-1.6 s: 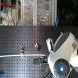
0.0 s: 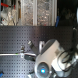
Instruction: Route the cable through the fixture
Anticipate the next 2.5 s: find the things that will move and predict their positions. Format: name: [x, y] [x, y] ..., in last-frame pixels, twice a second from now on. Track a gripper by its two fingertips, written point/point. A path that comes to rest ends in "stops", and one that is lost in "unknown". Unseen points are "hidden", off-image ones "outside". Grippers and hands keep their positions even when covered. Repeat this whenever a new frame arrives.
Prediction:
white cable with green marker: [36, 55] [34, 56] [34, 57] [34, 58] [33, 59] [33, 58]
robot gripper: [41, 56]/[40, 58] [37, 56]/[36, 58] [37, 57]/[36, 59] [36, 59]/[35, 61] [35, 59]/[34, 61] [34, 58]/[33, 60]

